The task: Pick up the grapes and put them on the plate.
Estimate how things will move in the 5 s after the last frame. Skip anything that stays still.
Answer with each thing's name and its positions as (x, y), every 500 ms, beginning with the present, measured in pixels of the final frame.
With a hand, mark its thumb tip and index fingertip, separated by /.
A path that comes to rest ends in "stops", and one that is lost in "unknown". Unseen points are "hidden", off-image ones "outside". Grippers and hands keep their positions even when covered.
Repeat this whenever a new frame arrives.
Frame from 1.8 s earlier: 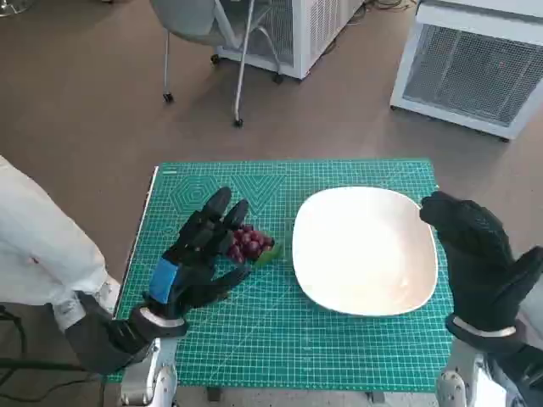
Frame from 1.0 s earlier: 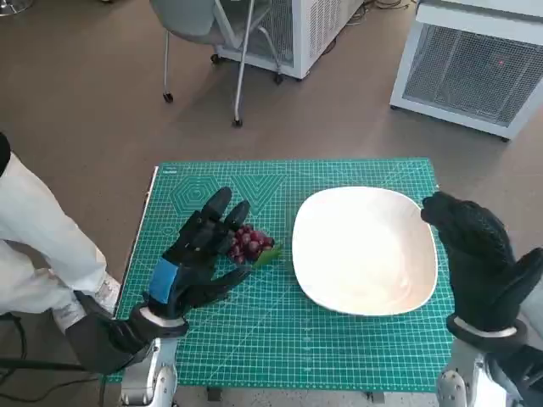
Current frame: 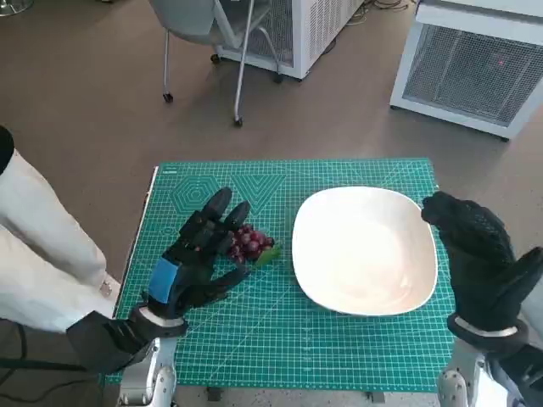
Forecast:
left robot hand: (246, 269)/(247, 204) (238, 276)/(241, 201) (233, 265)/(249, 190) (241, 266)/(258, 198) (243, 268)/(260, 206) (243, 267)/(253, 215) (242, 265)/(250, 219) (243, 264)/(252, 219) (245, 264)/(257, 221) (242, 264)/(256, 226) (242, 263)/(255, 228)

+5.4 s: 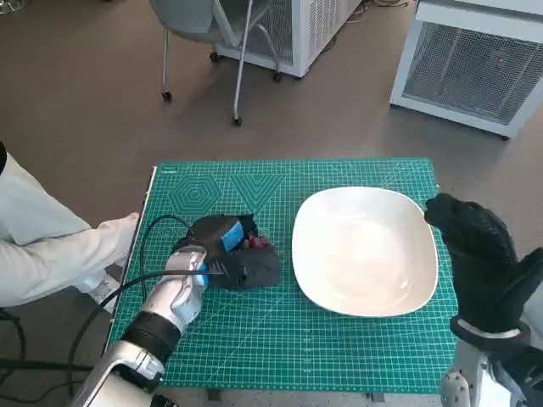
bunch of red grapes: (238, 246) (235, 230) (234, 218) (226, 210) (262, 209) (339, 214) (366, 221) (374, 228) (369, 232) (364, 235) (359, 235)
left robot hand: (241, 261)/(255, 227) (237, 247)/(255, 212) (235, 234)/(256, 196) (228, 226)/(250, 185) (262, 224)/(284, 183) (332, 226)/(364, 184) (359, 234)/(391, 193) (370, 243)/(399, 202) (369, 246)/(398, 199) (369, 249)/(402, 191) (366, 243)/(402, 177)
right robot hand: (541, 251)/(430, 203) (541, 251)/(430, 202) (540, 248)/(428, 200) (540, 248)/(428, 199) (540, 246)/(428, 198) (541, 249)/(433, 199) (541, 256)/(441, 202) (541, 263)/(448, 205) stops

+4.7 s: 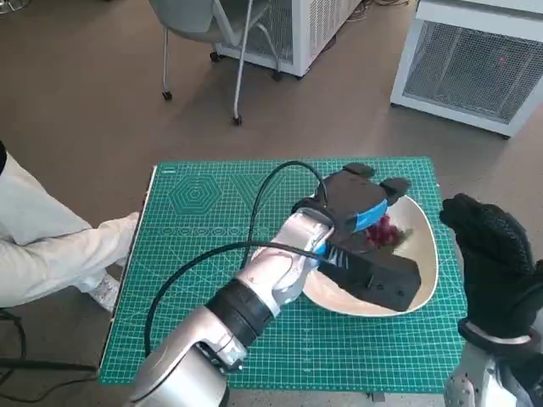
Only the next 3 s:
left robot hand: (371, 251)/(407, 184) (363, 237)/(398, 173) (310, 211)/(307, 134) (247, 221)/(244, 154) (227, 241)/(216, 173) (232, 243)/(218, 176) (235, 242)/(221, 176)
right robot hand: (541, 265)/(446, 203) (540, 264)/(444, 204) (541, 262)/(442, 202) (541, 257)/(436, 200) (539, 252)/(428, 200) (540, 249)/(428, 198) (541, 248)/(430, 198)

